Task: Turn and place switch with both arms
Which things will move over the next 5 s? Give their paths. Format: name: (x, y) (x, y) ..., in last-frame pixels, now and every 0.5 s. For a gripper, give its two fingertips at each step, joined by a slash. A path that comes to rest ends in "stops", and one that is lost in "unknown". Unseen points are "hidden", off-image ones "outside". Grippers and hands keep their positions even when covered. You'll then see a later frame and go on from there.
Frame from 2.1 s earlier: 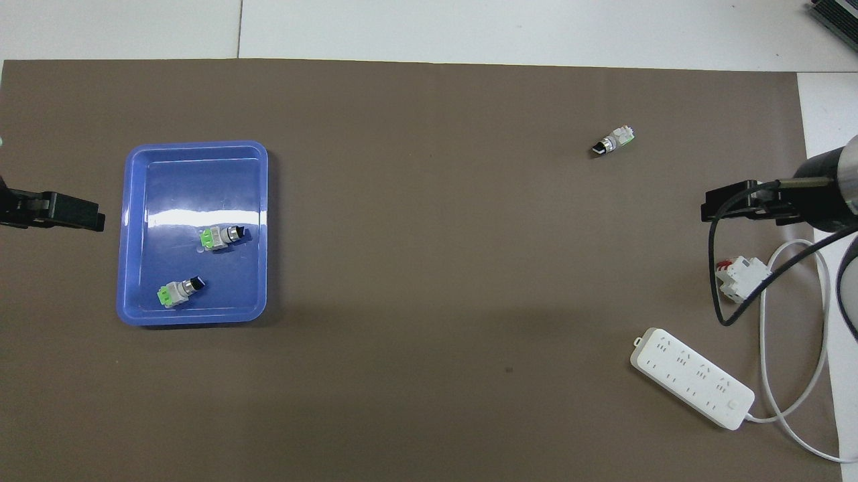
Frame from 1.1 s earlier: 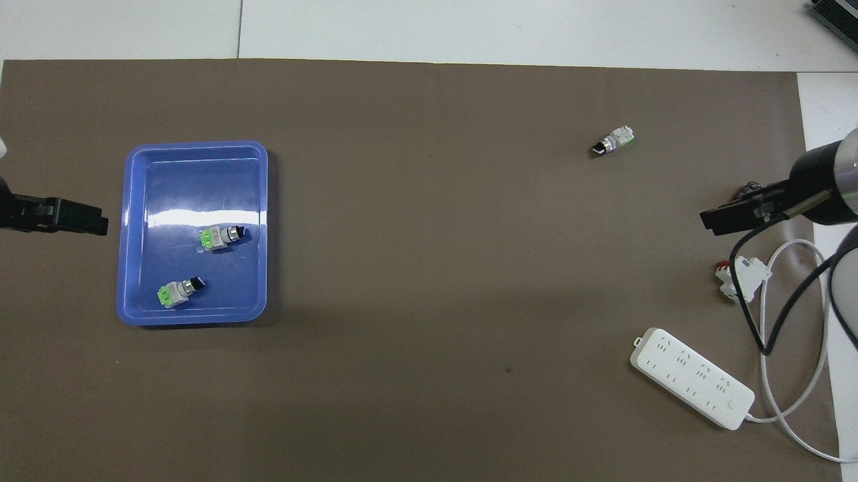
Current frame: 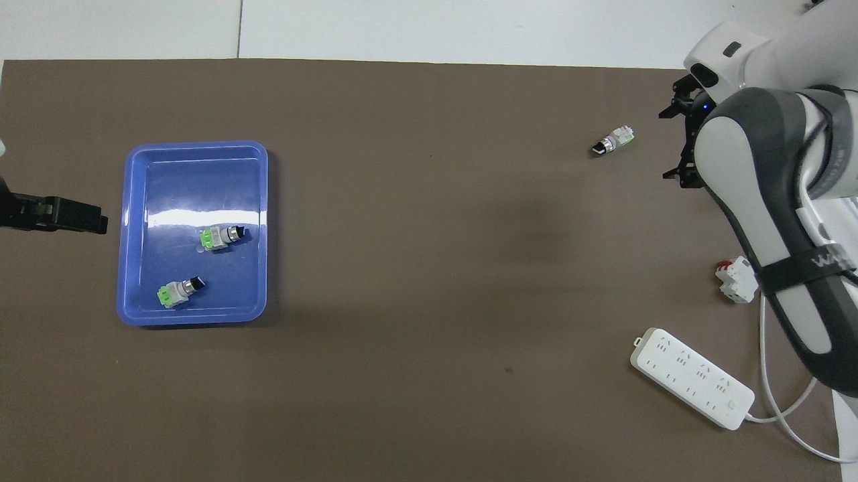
selector switch with orange block: (614, 141) (614, 141) (614, 141) (614, 141) (614, 141) (617, 140) (606, 164) (573, 198) (537, 213) (504, 219) (477, 230)
robot's left gripper: (99, 224)/(28, 221) (102, 223)/(31, 219) (107, 223)/(36, 218) (105, 221)/(33, 217) (104, 222)/(32, 218) (104, 226)/(33, 223) (107, 228)/(36, 225) (191, 243)/(135, 244) (306, 255)/(264, 276) (361, 242)/(339, 271) (434, 247)/(422, 270)
robot's right gripper: (663, 118)/(667, 173) (632, 109)/(649, 156) (621, 108)/(644, 149) (615, 112)/(639, 150) (604, 125)/(626, 158) (613, 132)/(621, 146) (602, 155)/(609, 171) (587, 188)/(593, 207) (529, 207)/(533, 229) (506, 208)/(510, 230) (478, 220)/(482, 243)

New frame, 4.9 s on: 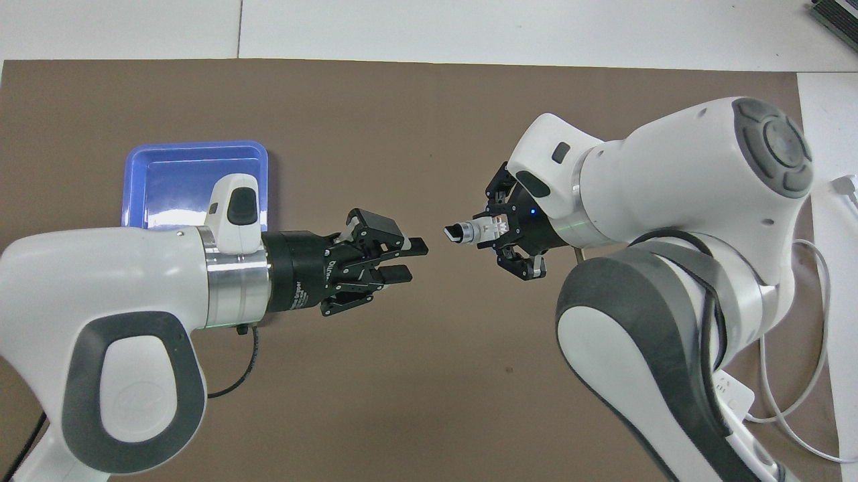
robot's left gripper: (424, 245)/(410, 270) (431, 238)/(421, 261) (443, 233)/(436, 256) (445, 229)/(439, 252) (456, 232)/(450, 252) (461, 231)/(454, 250) (464, 228)/(457, 246) (465, 215)/(459, 236) (460, 211)/(454, 231) (452, 206)/(447, 224) (453, 214)/(451, 220)

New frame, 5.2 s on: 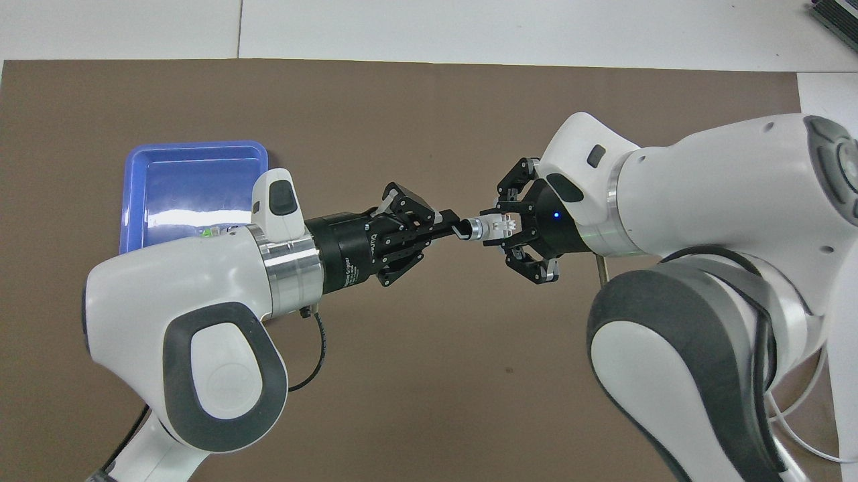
selector switch with orange block: (487, 228) (490, 228) (493, 224) (494, 223) (495, 222) (495, 222) (478, 212) (441, 206) (359, 205) (263, 234) (187, 258)
robot's left gripper: (454, 215)/(452, 221) (456, 217)/(455, 224) (458, 219)/(458, 227) (459, 223)/(461, 230) (458, 223)/(461, 230) (457, 224)/(460, 230) (447, 213)/(450, 220) (408, 202)/(410, 209) (332, 197)/(332, 204) (243, 220)/(240, 224) (168, 245)/(163, 248)
robot's right gripper: (486, 215)/(488, 239) (489, 216)/(492, 240) (492, 213)/(494, 237) (493, 211)/(495, 236) (492, 210)/(494, 235) (492, 211)/(494, 235) (488, 192)/(495, 261) (520, 179)/(520, 249) (612, 151)/(582, 213) (694, 159)/(632, 174) (768, 164)/(698, 161)

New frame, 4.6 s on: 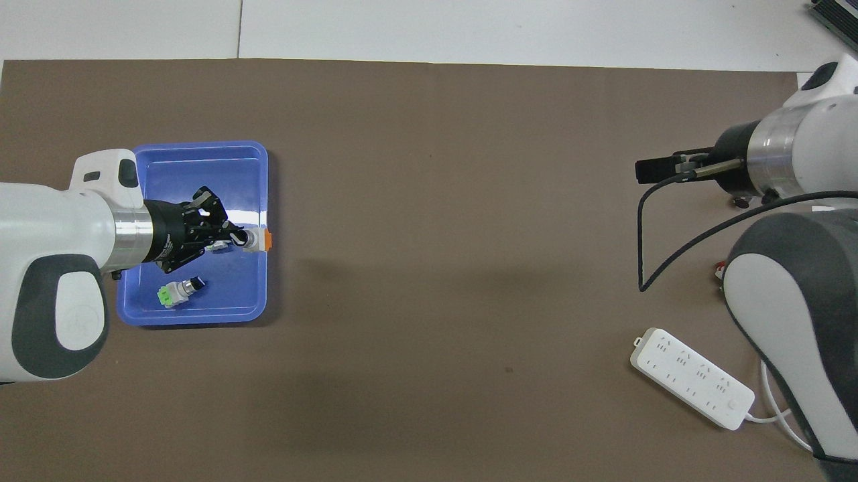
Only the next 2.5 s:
selector switch with orange block: (252, 240) (177, 260) (157, 243) stops
robot's left gripper: (232, 225)/(229, 230) (160, 246)/(155, 249) (142, 247)/(118, 255) (120, 245)/(77, 252) (106, 238)/(42, 240) (116, 230)/(41, 234)
robot's right gripper: (702, 161)/(639, 170) (779, 165)/(708, 161) (808, 188)/(733, 179) (789, 210)/(714, 201) (794, 226)/(720, 216) (791, 223)/(717, 219)

